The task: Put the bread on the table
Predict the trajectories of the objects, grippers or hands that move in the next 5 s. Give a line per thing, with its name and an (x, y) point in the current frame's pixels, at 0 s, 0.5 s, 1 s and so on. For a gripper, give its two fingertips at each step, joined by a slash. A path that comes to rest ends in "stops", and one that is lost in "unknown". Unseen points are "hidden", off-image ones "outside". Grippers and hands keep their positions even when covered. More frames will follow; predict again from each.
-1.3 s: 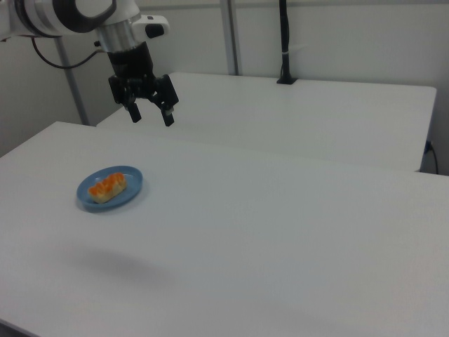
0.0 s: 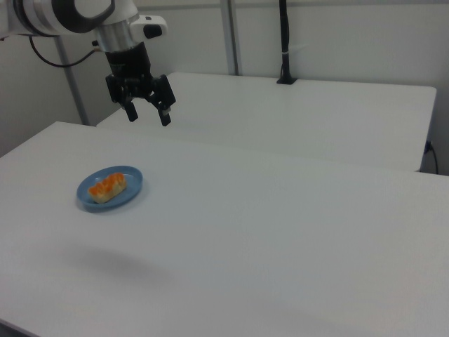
orange-topped bread roll: (107, 188) (107, 188) (107, 188) (107, 188) (107, 188) (107, 188) (108, 188) (112, 179) (116, 172) (162, 188) (208, 205)
gripper: (166, 124)/(136, 120) (165, 124)/(135, 121) (164, 127)/(133, 124) (151, 138)/(120, 136) (131, 159)/(107, 153) (119, 173)/(101, 162) (112, 187)/(95, 176) (105, 187)/(98, 184) (114, 172)/(112, 171) (170, 177)/(166, 176) (208, 203)/(204, 202)

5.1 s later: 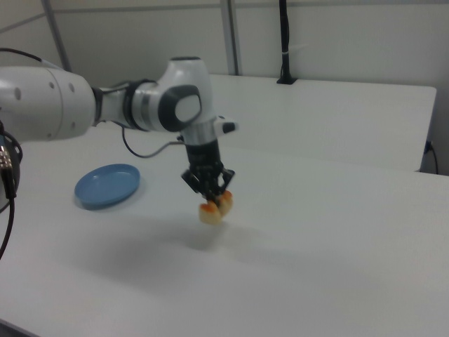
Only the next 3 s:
orange-topped bread roll: (216, 208) (239, 226) (248, 233) stops
gripper: (216, 208)/(212, 207) (250, 233)/(246, 233) (261, 234)/(239, 234) (261, 210)/(228, 207) (226, 161)/(194, 153) (175, 128)/(144, 120) (178, 129)/(146, 123)

